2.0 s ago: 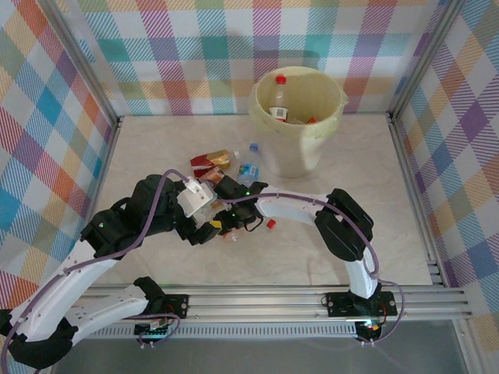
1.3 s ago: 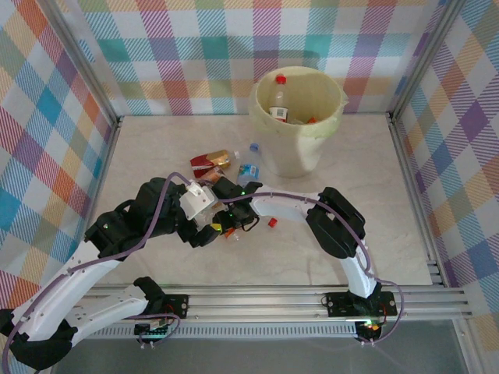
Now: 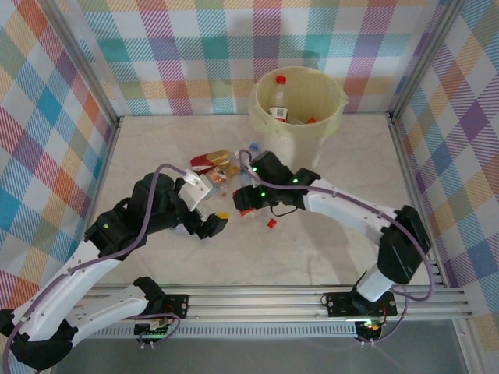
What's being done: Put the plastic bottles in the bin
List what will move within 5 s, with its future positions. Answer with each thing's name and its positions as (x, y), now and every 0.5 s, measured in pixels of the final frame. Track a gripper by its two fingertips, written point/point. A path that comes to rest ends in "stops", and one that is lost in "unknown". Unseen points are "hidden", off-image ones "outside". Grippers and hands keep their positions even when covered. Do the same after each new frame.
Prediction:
orange-label bottle: (243, 199) (267, 146) (294, 92) (306, 87) (312, 98) (303, 109) stops
robot's left gripper: (207, 186)/(226, 214) (229, 155)/(250, 182) (246, 148)/(267, 173) (246, 158)/(266, 182) (246, 158)/(266, 182) (244, 156)/(265, 180) (235, 151)/(257, 176) (217, 163)/(238, 191) (186, 179)/(213, 202) (196, 171)/(220, 186) (202, 169)/(218, 178)
robot's right gripper: (238, 196)/(252, 192) (264, 150)/(279, 147) (291, 100)/(307, 99) (303, 90)/(320, 89) (311, 99)/(329, 98) (313, 96)/(336, 96) (310, 106)/(332, 105) (272, 162)/(292, 154) (247, 181)/(265, 173) (253, 194)/(273, 180) (260, 199)/(279, 184)

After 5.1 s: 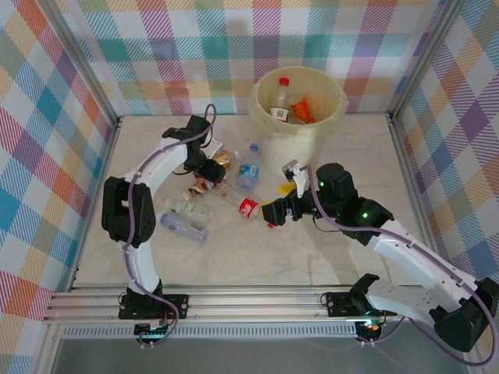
brown coffee bottle: (204, 185) (203, 185) (203, 184) (203, 184) (203, 184) (203, 185) (207, 186) (209, 183) (210, 175) (222, 167) (226, 164)
clear cola bottle with red label: (246, 206) (246, 206) (242, 207) (232, 211) (232, 211) (221, 208) (225, 218) (231, 219) stops
robot's left gripper: (203, 170)/(219, 179) (204, 174)/(220, 183) (205, 174)/(220, 181) (200, 172)/(217, 179) (201, 171)/(216, 178) (203, 174)/(218, 181) (206, 176)/(222, 183) (213, 179)/(226, 185) (212, 166)/(226, 171) (221, 155)/(234, 153) (223, 156)/(232, 150)
robot's right gripper: (260, 200)/(279, 184) (261, 202)/(280, 186) (261, 202)/(281, 187) (262, 201)/(281, 186) (262, 201)/(282, 187) (262, 202)/(282, 187) (263, 203)/(283, 188) (263, 203)/(283, 188) (261, 202)/(281, 189) (254, 192)/(272, 184) (236, 196)/(253, 191)

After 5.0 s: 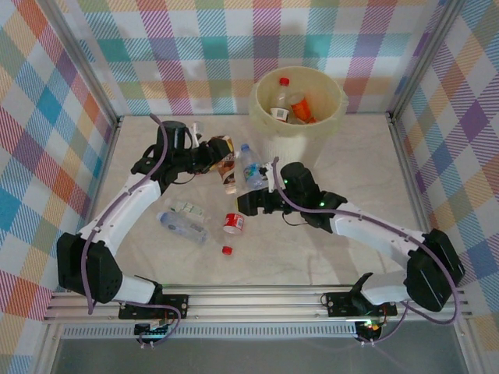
brown coffee bottle: (226, 164) (226, 162) (226, 162) (229, 165) (253, 162) (290, 120) (305, 88) (308, 90) (308, 113) (315, 116) (317, 117)
robot's left gripper: (223, 156)/(232, 150) (223, 155)/(232, 149) (223, 156)/(232, 150) (220, 157)/(234, 147) (215, 145)/(232, 146) (222, 153)/(238, 171) (225, 154)/(241, 174) (224, 153)/(241, 173) (224, 156)/(241, 175) (223, 157)/(241, 175) (218, 159)/(239, 176)
robot's right gripper: (236, 196)/(253, 191) (225, 181)/(241, 177) (222, 176)/(233, 174) (225, 176)/(232, 174) (251, 184)/(259, 181) (288, 149)/(298, 146) (302, 105)/(313, 105) (302, 97)/(313, 96) (294, 103)/(313, 103) (299, 108)/(321, 107) (293, 165)/(312, 160)

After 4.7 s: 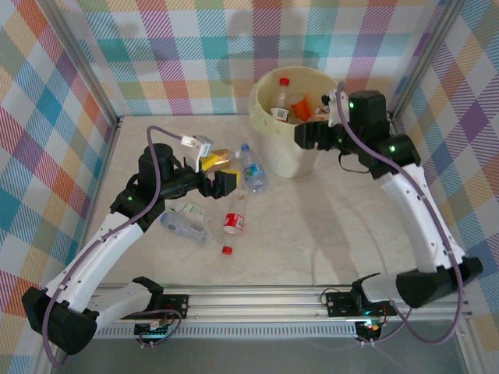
clear cola bottle with red label: (235, 221) (235, 221) (235, 221) (235, 221) (235, 221) (235, 221) (237, 221) (241, 214) (247, 208) (250, 207) (262, 197)
robot's left gripper: (221, 157)/(240, 175) (219, 159)/(241, 173) (206, 189)/(233, 194) (215, 208)/(240, 213) (228, 202)/(250, 206) (236, 199)/(253, 201) (240, 200)/(253, 202) (241, 188)/(256, 189) (244, 183)/(257, 180) (246, 182)/(259, 178) (244, 181)/(264, 173)
robot's right gripper: (299, 125)/(320, 122) (292, 186)/(309, 181) (295, 207)/(311, 201) (294, 215)/(310, 210) (290, 217)/(305, 215) (291, 215)/(306, 213) (290, 207)/(306, 207) (280, 199)/(295, 200) (254, 202)/(270, 202) (242, 204)/(256, 204) (248, 202)/(259, 202)

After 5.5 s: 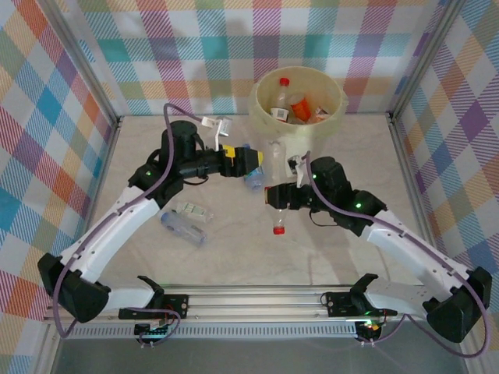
clear cola bottle with red label: (276, 186) (290, 135) (303, 91) (308, 70) (302, 91) (300, 107) stops
robot's left gripper: (243, 150)/(262, 157) (237, 155)/(255, 172) (231, 146)/(250, 166) (230, 147)/(250, 166) (231, 150)/(251, 170) (230, 153)/(251, 172) (230, 157)/(248, 183) (216, 177)/(234, 202) (208, 188)/(228, 212) stops
robot's right gripper: (268, 187)/(282, 184) (288, 141)/(307, 135) (295, 90)/(316, 87) (303, 68)/(323, 68) (294, 81)/(314, 82) (295, 85)/(320, 86) (294, 103)/(320, 101) (274, 157)/(298, 151) (253, 178)/(277, 171) (241, 177)/(266, 170) (241, 175)/(265, 169)

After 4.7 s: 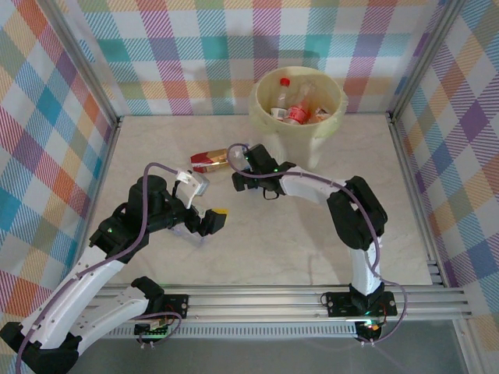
blue-label water bottle: (251, 168) (251, 168) (252, 168) (256, 165) (255, 148) (285, 111) (314, 73) (303, 83) (282, 106) stops
robot's left gripper: (208, 188)/(227, 212) (208, 188)/(227, 212) (208, 188)/(227, 212) (207, 189)/(227, 212) (206, 186)/(226, 210) (207, 186)/(227, 210) (207, 186)/(228, 210) (207, 185)/(228, 208) (206, 186)/(227, 208) (203, 178)/(226, 198) (205, 161)/(226, 181)
robot's right gripper: (240, 175)/(265, 168) (242, 176)/(265, 170) (246, 176)/(263, 171) (255, 175)/(271, 171) (249, 165)/(266, 158) (258, 125)/(277, 118) (309, 81)/(328, 82) (312, 93)/(332, 97) (310, 91)/(333, 96) (310, 108)/(334, 110) (302, 163)/(320, 156)

